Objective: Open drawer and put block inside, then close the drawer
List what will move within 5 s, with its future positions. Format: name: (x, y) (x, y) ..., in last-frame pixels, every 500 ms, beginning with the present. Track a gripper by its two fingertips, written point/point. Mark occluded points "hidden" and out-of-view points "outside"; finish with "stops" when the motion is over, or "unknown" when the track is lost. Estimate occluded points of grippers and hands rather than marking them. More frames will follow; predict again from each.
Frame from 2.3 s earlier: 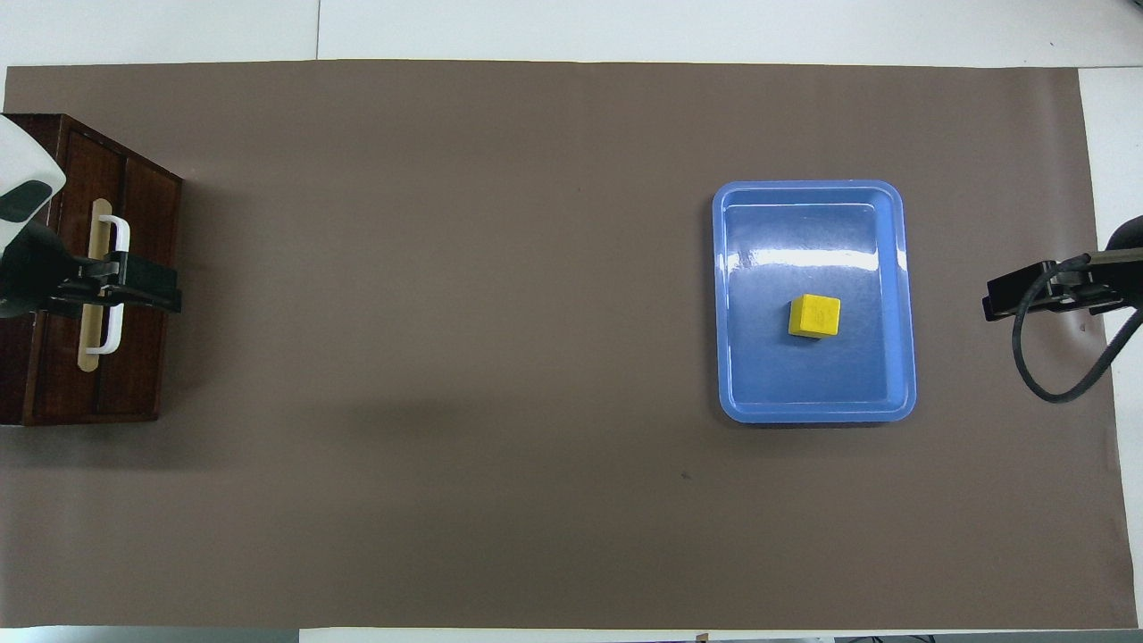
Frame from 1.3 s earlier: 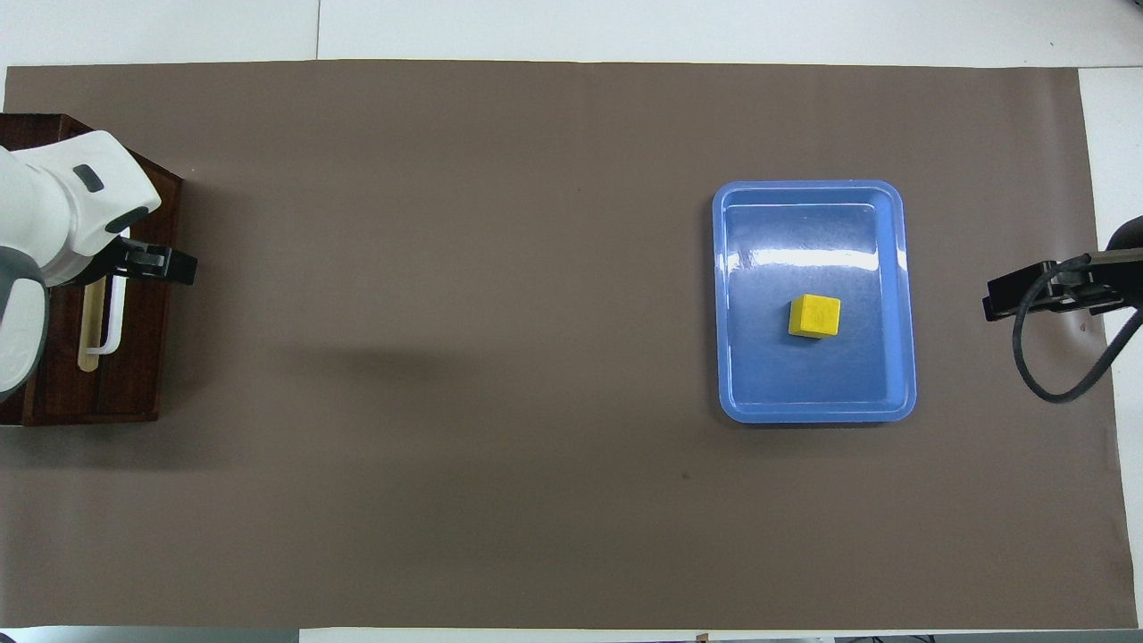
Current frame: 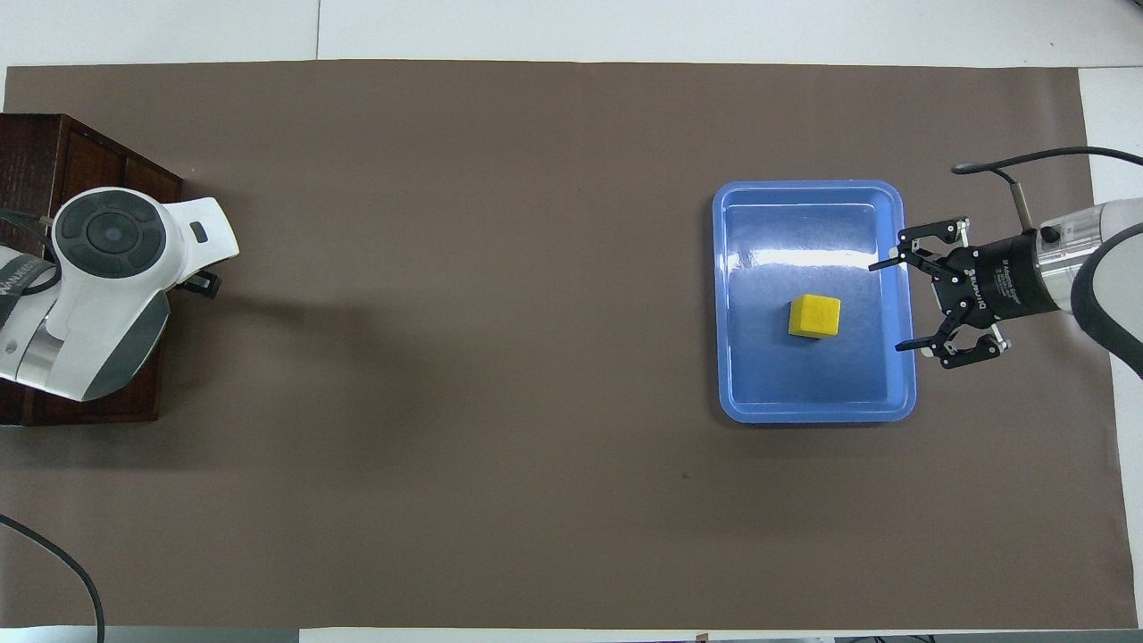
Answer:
yellow block: (814, 316) (814, 316) (814, 316) (814, 316) (814, 316) (814, 316) (814, 316) (814, 316) (811, 310) (742, 268) (654, 257)
wooden drawer with white handle: (64, 275) (81, 275) (127, 277) (139, 277) stops
robot's left gripper: (187, 279)/(110, 251) (267, 264)/(190, 248) (308, 270)/(232, 260) (327, 266)/(252, 260) (319, 236)/(237, 239) (301, 191)/(225, 233) (311, 205)/(254, 268) (307, 213)/(259, 281) (309, 216)/(263, 285) (333, 224)/(300, 298) (384, 216)/(372, 294)
robot's right gripper: (900, 342)/(873, 270) (876, 364)/(859, 295) (860, 357)/(847, 292) (848, 348)/(839, 284) (844, 346)/(836, 283) (824, 346)/(816, 283) (827, 346)/(820, 283) (820, 334)/(815, 296) (819, 326)/(814, 290) (782, 278)/(776, 238) (656, 275)/(651, 232)

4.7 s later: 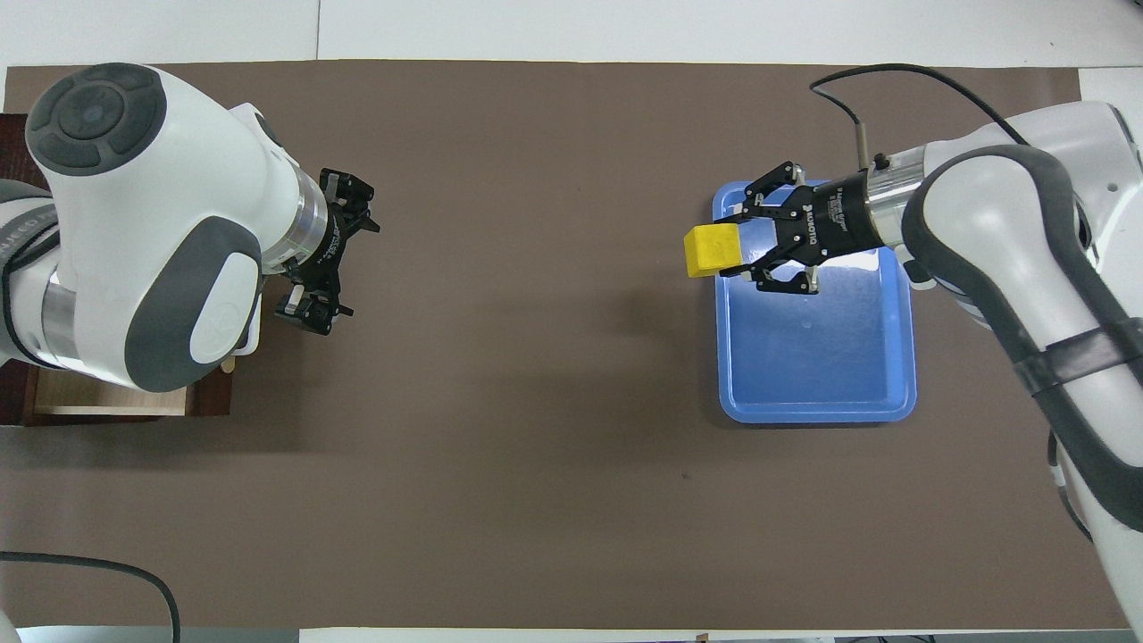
yellow block: (713, 250) (612, 262) (548, 277) (547, 275) (548, 272) (548, 271) (548, 271) (531, 266) (385, 229) (172, 219) (126, 250)
robot's left gripper: (366, 228)/(342, 305) (392, 210)/(383, 288) (505, 230)/(510, 303) (518, 231)/(527, 303) (528, 246)/(534, 301) (530, 255)/(535, 297) (527, 253)/(531, 296) (508, 246)/(511, 289) (385, 213)/(386, 258) (159, 198)/(157, 246) (81, 228)/(78, 275)
robot's right gripper: (723, 270)/(717, 227) (620, 283)/(616, 240) (557, 299)/(555, 255) (555, 299)/(554, 255) (557, 296)/(556, 253) (558, 294)/(557, 251) (557, 300)/(557, 247) (573, 305)/(574, 230) (680, 280)/(672, 202) (764, 285)/(742, 203) (786, 286)/(753, 206)

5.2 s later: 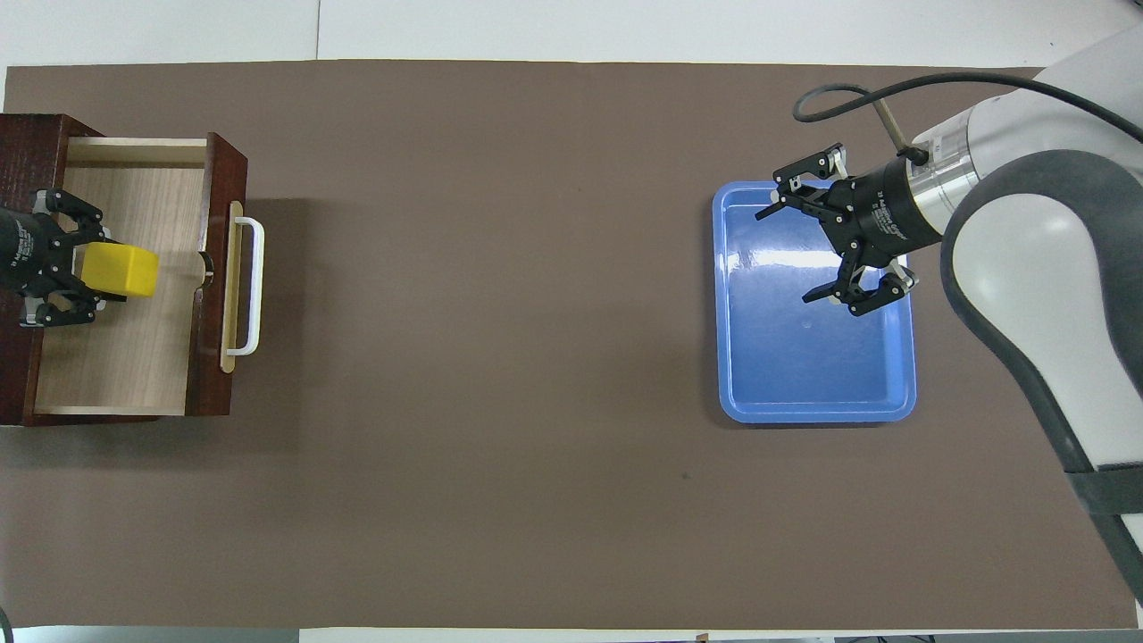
yellow block: (120, 270) (152, 297) (164, 305) (164, 305) (164, 305) hidden hidden hidden hidden hidden hidden
wooden drawer with white handle: (141, 277) (141, 277) (141, 277) (141, 277) (141, 277) (128, 276) (112, 275) (83, 275) (64, 275) stops
robot's left gripper: (118, 250)/(116, 294) (145, 276)/(141, 319) (115, 252)/(104, 327) (222, 222)/(216, 302) (238, 248)/(231, 322) (221, 246)/(215, 318) (146, 240)/(136, 312) (83, 238)/(74, 311) (81, 236)/(63, 309) (103, 249)/(33, 307) (177, 300)/(89, 322)
robot's right gripper: (809, 292)/(765, 218) (909, 302)/(834, 260) (997, 299)/(906, 295) (1057, 316)/(958, 322) (1085, 302)/(986, 314) (1085, 295)/(987, 306) (1090, 295)/(991, 307) (1106, 296)/(1007, 305) stops

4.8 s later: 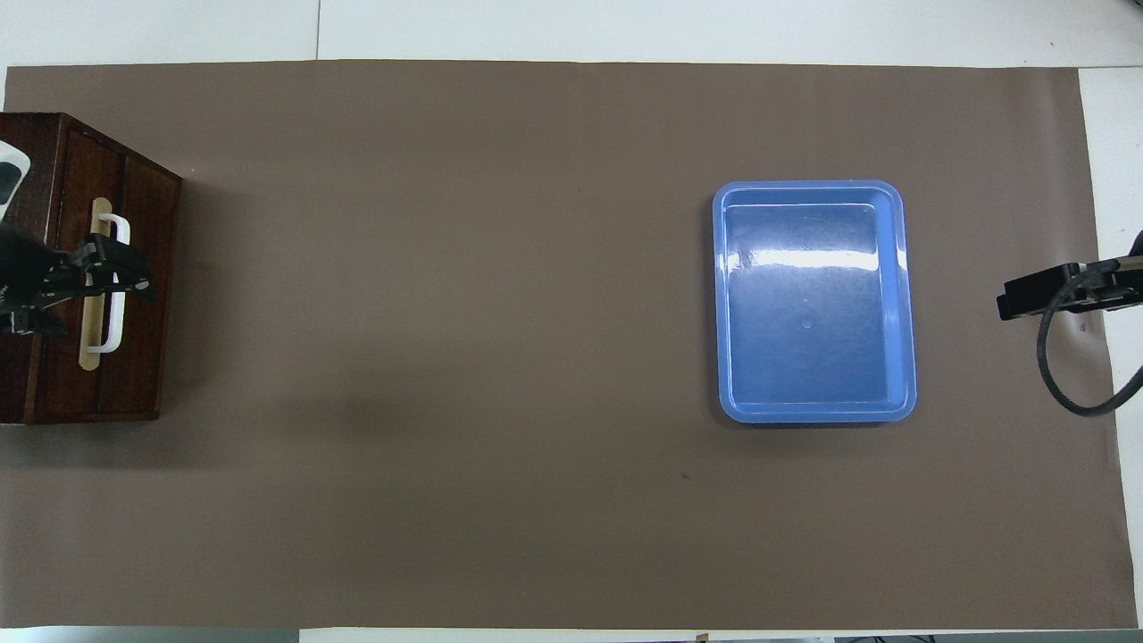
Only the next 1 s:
robot's left gripper: (141, 289)/(55, 325) (176, 300)/(87, 318) (165, 305)/(74, 315)

